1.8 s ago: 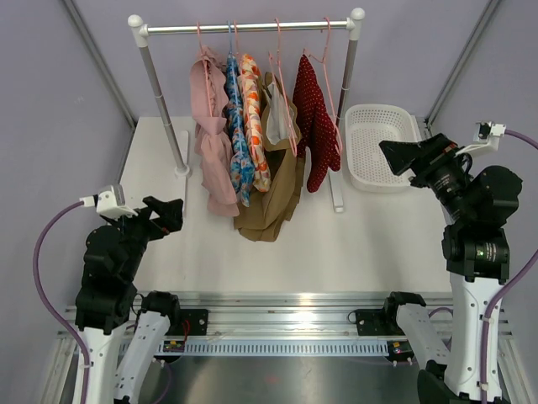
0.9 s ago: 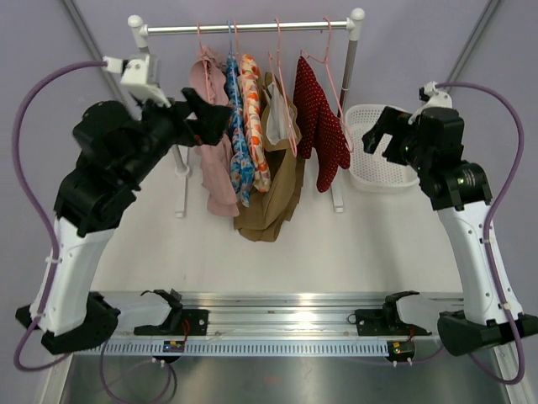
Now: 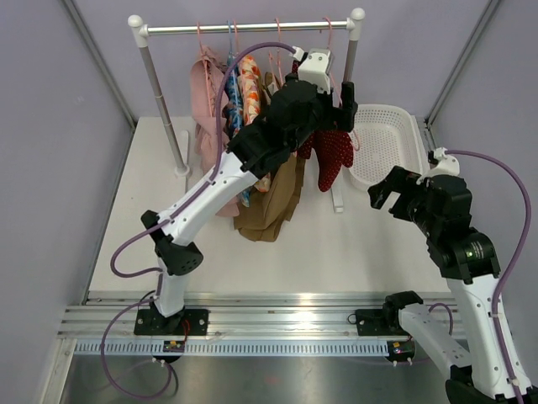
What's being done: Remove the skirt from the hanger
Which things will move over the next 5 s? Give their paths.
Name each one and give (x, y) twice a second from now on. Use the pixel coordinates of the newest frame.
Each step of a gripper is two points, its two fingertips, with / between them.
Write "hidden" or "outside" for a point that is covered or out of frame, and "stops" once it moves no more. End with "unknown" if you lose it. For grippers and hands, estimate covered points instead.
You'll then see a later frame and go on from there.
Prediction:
red polka-dot skirt: (324, 126) (314, 115) (330, 114) (305, 111) (311, 109) (307, 111) (306, 111) (308, 110) (308, 110) (307, 121) (336, 123)
pink wire hanger: (331, 86) (331, 81) (330, 77) (301, 80) (299, 80) (293, 80) (293, 80) (294, 80) (294, 81) (287, 87) (280, 98)
robot's left gripper: (320, 100)/(355, 106) (344, 112)/(351, 112) (327, 112)/(327, 112) (304, 113)/(304, 113) (304, 113)/(304, 113) (296, 114)/(297, 114) (296, 114)/(297, 114) (300, 113)/(300, 113) (302, 115)/(302, 115) (297, 119)/(298, 119) (262, 142)/(262, 142)
robot's right gripper: (371, 188)/(402, 197) (374, 202)/(405, 210) (349, 178)/(377, 183) (313, 138)/(335, 144) (305, 161)/(322, 171) (312, 148)/(315, 158) (316, 148)/(317, 158) (309, 164)/(313, 177) (307, 147)/(309, 160) (311, 151)/(311, 151) (448, 97)/(448, 97)

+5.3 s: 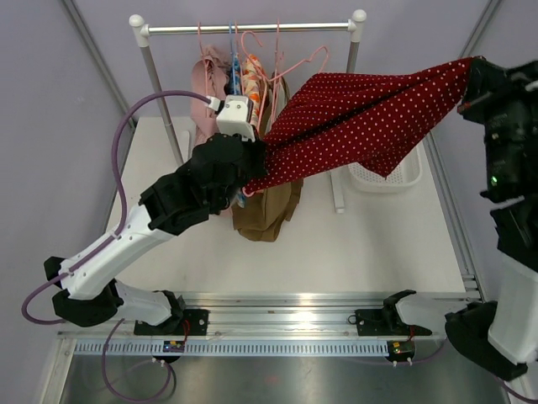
red polka-dot skirt: (363, 122) (400, 124) (467, 145) (408, 123) (388, 148) (385, 152) stops
pink wire hanger: (276, 105) (274, 105) (270, 102) (305, 86) (315, 83) (324, 75) (328, 80) (331, 86) stops
robot's left gripper: (264, 144)/(264, 144) (276, 140)/(276, 140) (256, 140)/(256, 140) (290, 130)/(290, 130) (298, 122)/(299, 122) (315, 102)/(315, 102) (320, 111)/(321, 111) (270, 92)/(305, 93) (273, 100)/(305, 102) (274, 94)/(297, 94) (287, 94)/(287, 94)
robot's right gripper: (477, 58)/(477, 58) (536, 43)/(536, 43) (493, 49)/(493, 49) (449, 27)/(449, 27) (375, 117)/(392, 134) (336, 144)/(355, 156) (334, 148)/(354, 159) (336, 155)/(357, 166) (340, 161)/(362, 171) (340, 170)/(363, 179) (341, 173)/(364, 181)

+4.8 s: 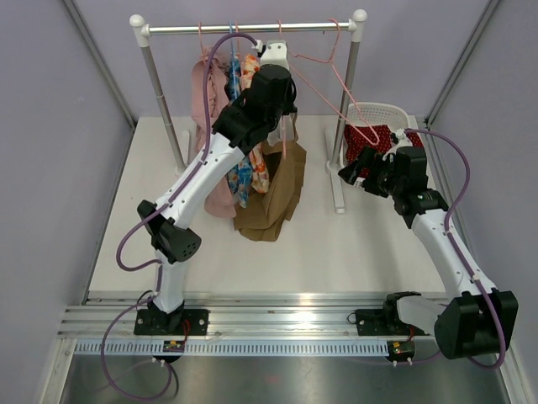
brown pleated skirt: (271, 167) (273, 165) (278, 160) (277, 160) (274, 160) (272, 160) (269, 166) (264, 192) (244, 197) (265, 159) (287, 158)
orange floral skirt: (254, 123) (251, 125) (243, 128) (241, 128) (240, 128) (240, 128) (243, 128) (256, 126) hidden (253, 116) (256, 128)
pink wire hanger: (335, 84) (335, 83) (307, 86) (313, 86) (312, 86) (306, 86) (314, 86) (311, 84) (307, 84) (311, 85) (303, 88)
pink wire hanger: (282, 88) (281, 86) (275, 79) (271, 79) (267, 79) (264, 80) (264, 83) (266, 91) (269, 79) (265, 82) (242, 112)
pink wire hanger: (241, 88) (241, 88) (235, 88) (235, 88) (235, 88) (235, 88) (235, 88) (235, 88) (229, 88) (235, 88) (241, 89)
robot's left gripper: (286, 94)/(287, 94) (286, 92)/(286, 92) (280, 83)/(280, 83) (274, 83)/(274, 83) (270, 84)/(270, 84) (267, 86)/(267, 86) (268, 86)/(268, 86) (271, 98)/(271, 98) (273, 80)/(273, 80) (267, 81)/(267, 81) (242, 120)/(242, 120)
robot's right gripper: (340, 173)/(363, 181) (337, 147)/(359, 150) (272, 150)/(295, 147) (270, 162)/(295, 157) (246, 192)/(279, 182) (247, 171)/(282, 164) (258, 167)/(258, 167) (252, 186)/(252, 186) (237, 209)/(237, 209) (242, 240)/(255, 233) (282, 205)/(325, 195)

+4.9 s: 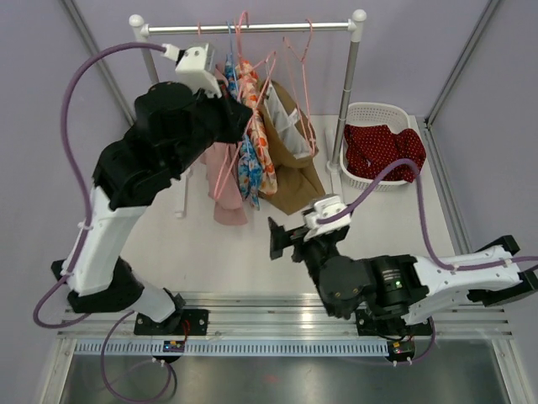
brown pleated skirt: (288, 151) (277, 198) (278, 200) (272, 221) (280, 221) (323, 209) (367, 164) (401, 112) (390, 126) (385, 133) (385, 133)
orange floral skirt: (256, 128) (251, 128) (262, 116) (252, 131) (256, 126) (255, 128) (257, 124) (261, 117) (260, 124) stops
pink wire hanger: (244, 105) (229, 153) (217, 168) (205, 183) (196, 220) (196, 217) (212, 180) (233, 139) (254, 108) (263, 71) (283, 72)
pink wire hanger: (241, 88) (239, 90) (235, 88) (230, 87) (233, 87) (234, 88) (236, 88) stops
robot's left gripper: (251, 109)/(251, 109) (238, 158)/(238, 158) (227, 174)/(227, 174) (209, 192)/(209, 192) (212, 221)/(212, 221) (192, 238)/(192, 238) (246, 152)/(246, 152) (239, 144)/(239, 144) (251, 107)/(251, 107) (271, 83)/(271, 83) (297, 86)/(297, 86)
robot's right gripper: (269, 217)/(312, 203) (284, 184)/(324, 178) (255, 197)/(291, 188) (277, 195)/(279, 195) (291, 166)/(292, 166) (349, 150)/(349, 150) (417, 79)/(418, 79) (448, 29)/(448, 29) (372, 111)/(400, 118) (367, 144)/(395, 154) (364, 152)/(390, 162)

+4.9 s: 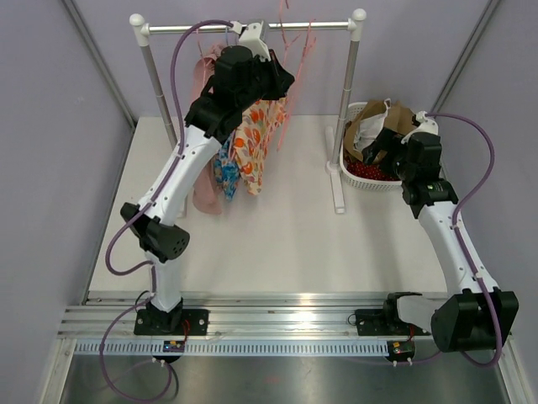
orange floral skirt: (260, 125) (260, 125) (260, 125) (259, 124) (261, 125) (263, 123) (261, 123) (244, 132) stops
pink wire hanger: (299, 84) (307, 86) (314, 86) (319, 85) stops
pink wire hanger: (284, 69) (282, 79) (281, 88) (284, 88) (284, 88) (281, 88) (290, 88) (288, 87) stops
pink wire hanger: (239, 88) (239, 88) (239, 88) (239, 88) (239, 88) (241, 88) (241, 85) (223, 82) (219, 85) stops
robot's left gripper: (292, 78)/(292, 78) (284, 98)/(290, 98) (239, 89)/(266, 91) (227, 99)/(254, 100) (236, 104)/(255, 105) (247, 103)/(253, 103) (247, 102)/(247, 102) (225, 89)/(225, 89) (222, 99)/(222, 99) stops
robot's right gripper: (364, 151)/(391, 161) (362, 156)/(389, 166) (364, 162)/(390, 172) (365, 168)/(392, 178) (364, 171)/(391, 180) (364, 172)/(391, 182) (336, 166)/(358, 165) (255, 184)/(282, 167) (222, 186)/(251, 166) (206, 194)/(235, 174) (229, 183)/(229, 183)

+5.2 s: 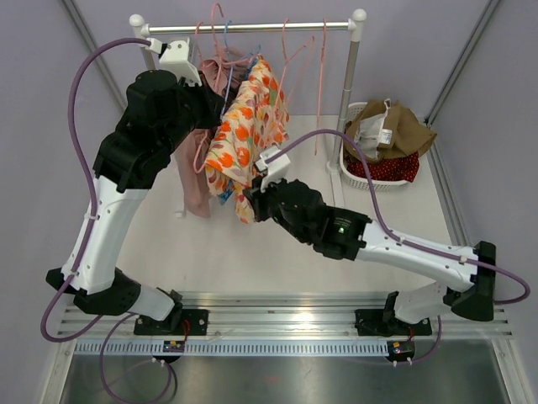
orange floral skirt: (248, 137) (281, 151) (362, 196) (376, 164) (384, 128) (373, 154) stops
pink wire hanger: (320, 88) (319, 88) (323, 85) (326, 83) (334, 78) (313, 84) (327, 87) (317, 79) (330, 88) (331, 87) (323, 87)
pink wire hanger: (220, 88) (205, 86) (206, 102) (209, 116) (214, 119) (239, 105) (259, 75) (280, 81) (283, 86) stops
robot's left gripper: (222, 98)/(222, 98) (200, 92)/(200, 92) (196, 109)/(196, 109) (209, 125)/(209, 125) (215, 130)/(215, 130) (238, 115)/(238, 115) (260, 82)/(260, 82) (274, 101)/(296, 103) (220, 103)/(256, 102) (234, 95)/(268, 93) (230, 90)/(247, 88)
robot's right gripper: (245, 190)/(245, 190) (348, 192)/(348, 192) (387, 164)/(387, 164) (437, 93)/(437, 93) (429, 29)/(429, 29) (376, 103)/(405, 110) (379, 138)/(407, 149) (376, 151)/(404, 161) (377, 159)/(405, 170) (377, 164)/(406, 175) (377, 164)/(406, 175)

